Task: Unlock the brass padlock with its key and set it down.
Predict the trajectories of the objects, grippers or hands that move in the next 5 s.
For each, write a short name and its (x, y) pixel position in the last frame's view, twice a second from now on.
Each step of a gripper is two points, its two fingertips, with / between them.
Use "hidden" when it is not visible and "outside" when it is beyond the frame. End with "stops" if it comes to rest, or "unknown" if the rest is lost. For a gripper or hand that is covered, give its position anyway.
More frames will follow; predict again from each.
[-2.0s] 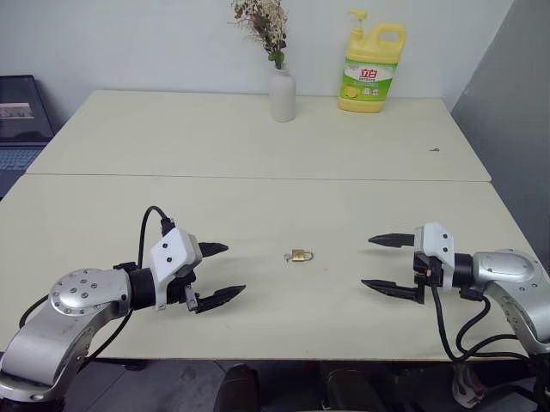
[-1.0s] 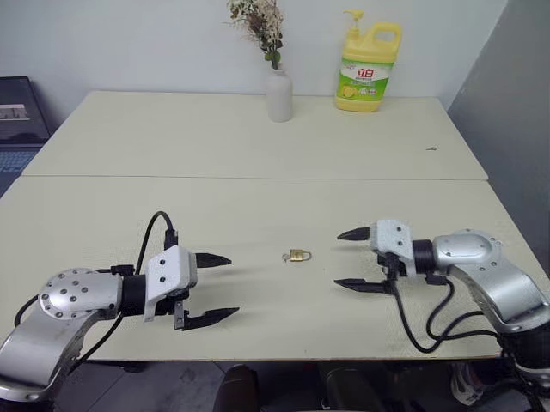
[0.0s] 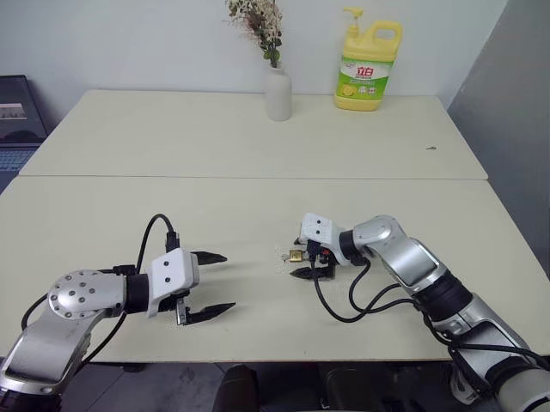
brass padlock: (301, 255) (301, 255) (336, 239) (321, 205) (313, 204) (310, 207) stops
small key: (288, 257) (288, 257) (323, 237) (306, 204) (298, 203) (294, 207) (293, 210) (294, 211) (293, 211) (292, 209) (290, 206)
left gripper: (228, 259)/(236, 303) (234, 252)/(244, 295) (242, 224)/(257, 261) (272, 198)/(287, 230) (287, 194)/(300, 224) (287, 192)/(297, 222) (291, 199)/(297, 220) (296, 209)/(297, 211) (295, 209)/(296, 211) (294, 207)/(295, 210) (292, 203)/(298, 221)
right gripper: (293, 243)/(289, 274) (294, 251)/(292, 264) (329, 229)/(329, 244) (315, 196)/(313, 211) (307, 194)/(305, 210) (304, 197)/(302, 214) (302, 200)/(301, 217) (301, 202)/(300, 218) (300, 201)/(298, 218) (299, 200)/(297, 217) (299, 197)/(298, 215)

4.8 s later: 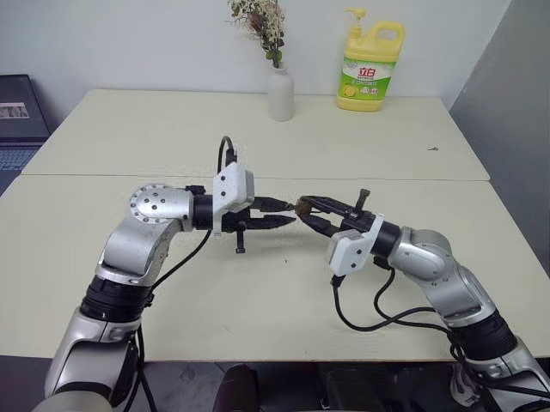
brass padlock: (306, 209) (305, 206) (305, 206) (304, 205) (302, 207) (302, 213) (304, 220) (302, 225) (300, 230) (300, 235) (300, 236)
left gripper: (293, 206)/(297, 219) (290, 199)/(299, 224) (298, 201)/(304, 215) (304, 203)/(308, 209) (302, 204)/(306, 211) (302, 210)/(306, 218) (303, 216)/(308, 225) (301, 221)/(306, 231) (299, 225)/(304, 236) stops
right gripper: (300, 197)/(299, 216) (298, 196)/(297, 214) (297, 196)/(296, 215) (296, 196)/(296, 216) (324, 197)/(319, 230) (316, 207)/(316, 216) (313, 213)/(313, 216) (310, 216)/(310, 220) (309, 229)/(309, 232) (308, 239)/(308, 243) (325, 236)/(323, 255)

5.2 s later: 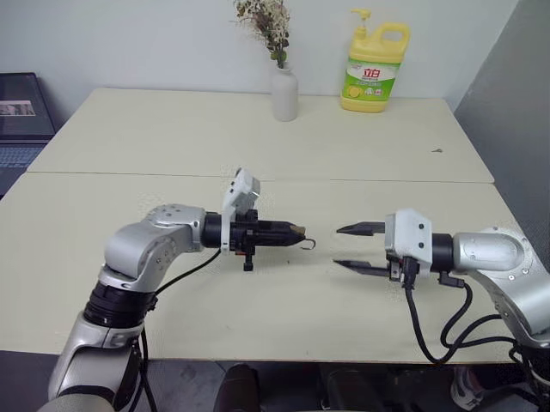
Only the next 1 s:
brass padlock: (301, 236) (307, 252) (304, 246)
left gripper: (301, 229)/(306, 237) (307, 246)/(312, 253) (304, 239)/(317, 253)
right gripper: (336, 231)/(333, 261) (333, 235)/(327, 280) (333, 234)/(326, 278)

